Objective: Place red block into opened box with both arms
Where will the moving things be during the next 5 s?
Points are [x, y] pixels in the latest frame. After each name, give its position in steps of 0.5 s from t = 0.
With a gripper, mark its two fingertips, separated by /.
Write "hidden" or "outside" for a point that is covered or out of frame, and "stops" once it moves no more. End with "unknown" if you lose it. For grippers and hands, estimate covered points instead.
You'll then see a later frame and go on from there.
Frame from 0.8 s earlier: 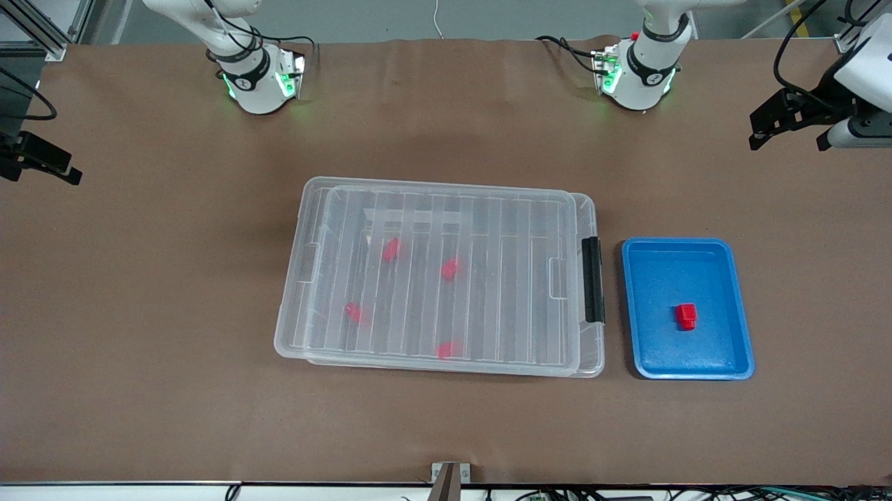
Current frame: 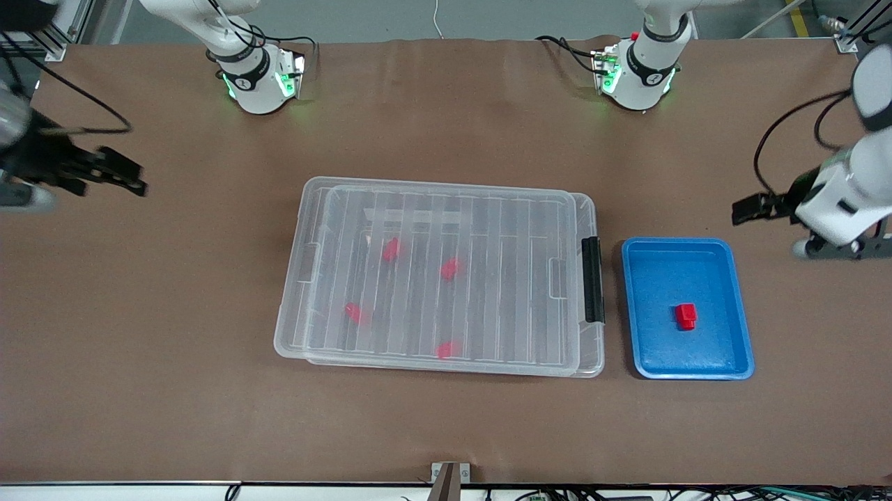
red block: [686, 316] [686, 316] [686, 316] [686, 316] [689, 316] [713, 318] [691, 295] hidden hidden hidden hidden
clear plastic box lid: [432, 276] [432, 276] [432, 276] [425, 276] [403, 275] [358, 274] [343, 274] stops
robot's left gripper: [736, 220]/[789, 218] [698, 286]/[741, 284] [676, 317]/[715, 316] [675, 319]/[705, 317] [680, 318]/[695, 318] [700, 320]/[716, 319] [683, 293]/[700, 294] [603, 270]/[621, 269] [552, 272]/[568, 271] [529, 286]/[544, 286] [517, 288]/[530, 288]
robot's right gripper: [87, 191]/[143, 192] [244, 256]/[290, 254] [259, 266]/[302, 263] [256, 270]/[299, 268] [224, 271]/[268, 271] [182, 271]/[226, 271] [165, 272]/[210, 271] [130, 270]/[180, 271] [37, 179]/[90, 187] [32, 176]/[84, 183] [18, 165]/[72, 171]

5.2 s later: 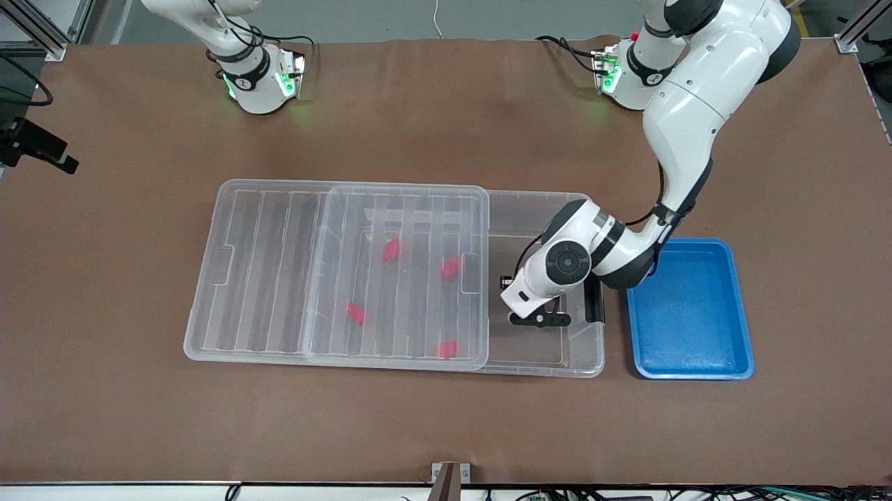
clear plastic box lid: [341, 274] [341, 274] [341, 274] [341, 274] [347, 274] [376, 274] [408, 276] [432, 276] stops
robot's left gripper: [515, 287]/[529, 288] [505, 290]/[542, 291] [538, 283]/[584, 282] [659, 267]/[712, 256] [741, 220]/[805, 217] [783, 177]/[849, 176] [774, 156]/[839, 155] [770, 156]/[835, 155] stops
robot's right gripper: [20, 163]/[75, 169] [9, 164]/[64, 172] [47, 210]/[100, 216] [139, 278]/[166, 275] [206, 266]/[206, 266] [237, 264]/[237, 264] [267, 262]/[267, 262] [289, 261]/[289, 261] [279, 265]/[285, 263] [127, 238]/[170, 237] [18, 159]/[74, 164]

